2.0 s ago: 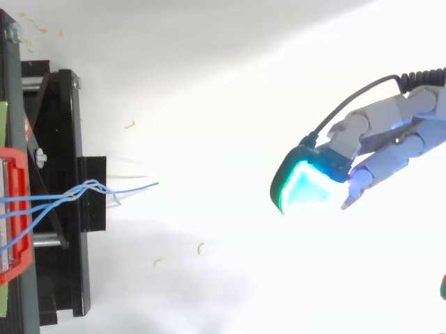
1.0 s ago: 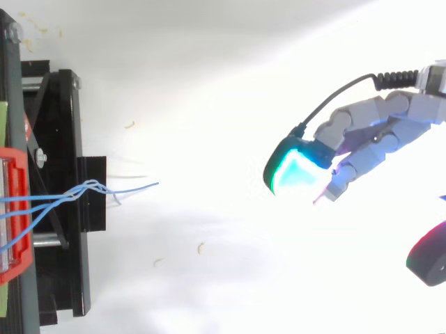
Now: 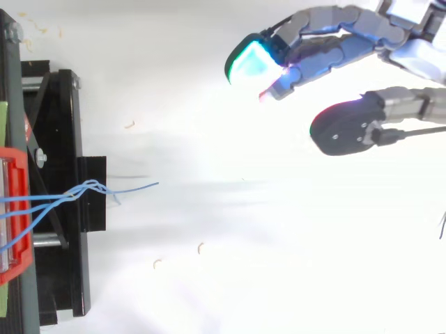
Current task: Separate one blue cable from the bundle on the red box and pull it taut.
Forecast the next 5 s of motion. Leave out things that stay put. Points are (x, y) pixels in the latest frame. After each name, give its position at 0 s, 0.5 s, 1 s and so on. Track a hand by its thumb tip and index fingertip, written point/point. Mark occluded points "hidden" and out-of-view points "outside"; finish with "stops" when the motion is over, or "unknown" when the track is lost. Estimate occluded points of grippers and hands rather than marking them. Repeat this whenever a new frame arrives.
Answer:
long blue cable: (67, 197) (67, 197) (67, 197) (67, 197) (67, 197) (67, 197) (67, 197) (69, 203) (71, 206) (74, 207) (76, 204)
blue cable with hooked tip: (61, 197) (61, 197) (61, 197) (61, 197) (61, 197) (61, 197) (61, 197) (60, 200) (61, 203) (66, 203) (71, 199)
kinked blue cable: (75, 195) (75, 195) (75, 195) (75, 195) (75, 195) (75, 195) (75, 195) (75, 199) (76, 204) (83, 203) (88, 198)
robot hand with glowing fingertips: (311, 125)/(241, 83) (304, 136)/(220, 74) (262, 142)/(188, 85) (221, 145)/(159, 93) (183, 136)/(138, 90) (122, 165)/(82, 119) (108, 193)/(66, 151) (99, 240)/(57, 198) (87, 257)/(54, 221) (86, 249)/(68, 224) (90, 238)/(77, 215)

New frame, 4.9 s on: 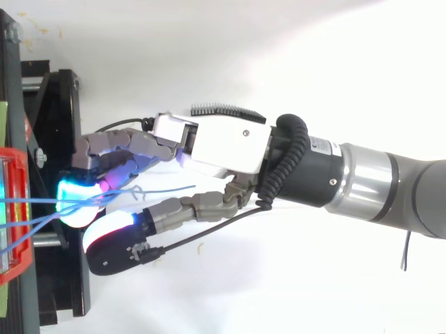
long blue cable: (75, 206) (78, 196) (79, 190) (84, 203) (87, 213) (92, 219) (91, 229) (92, 228) (93, 231) (94, 231) (104, 223)
blue cable with hooked tip: (71, 201) (72, 193) (74, 186) (78, 198) (80, 206) (82, 215) (82, 223) (84, 222) (84, 226) (86, 227) (95, 223)
kinked blue cable: (88, 200) (89, 189) (85, 189) (72, 231) (77, 225) (71, 233) (71, 225) (71, 230) stops
robot hand with glowing fingertips: (89, 244)/(76, 219) (91, 216)/(82, 199) (100, 190)/(93, 180) (119, 210)/(108, 198) (117, 218)/(112, 207) (126, 229)/(118, 216) (139, 250)/(125, 228) (133, 245)/(126, 230) (130, 250)/(123, 233) (126, 251)/(121, 234) (118, 238)/(120, 231)

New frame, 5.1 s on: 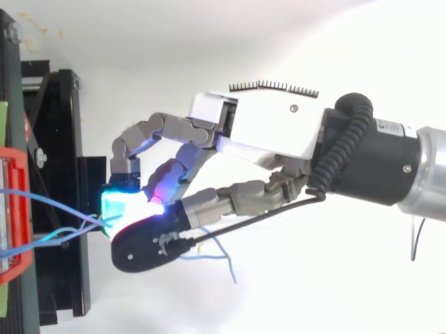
long blue cable: (107, 221) (99, 231) (99, 222) (97, 217) (103, 211) (108, 207) (112, 205) (120, 196) (133, 184) (126, 186) (120, 188)
blue cable with hooked tip: (98, 222) (92, 221) (88, 220) (85, 215) (87, 212) (88, 210) (88, 209) (88, 201) (87, 197) (87, 205) (88, 214)
robot hand with glowing fingertips: (116, 235)/(120, 230) (114, 234)/(121, 230) (116, 232)/(121, 227) (111, 207)/(123, 217) (126, 213)/(134, 212) (132, 213)/(138, 210) (136, 210)/(142, 207) (160, 196)/(167, 194) (181, 185)/(190, 181) (166, 190)/(173, 186) (152, 195)/(157, 191)

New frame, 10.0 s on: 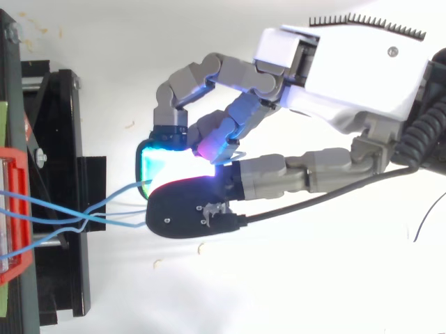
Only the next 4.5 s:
long blue cable: (120, 189) (119, 193) (118, 200) stops
blue cable with hooked tip: (88, 216) (89, 219) (91, 226) stops

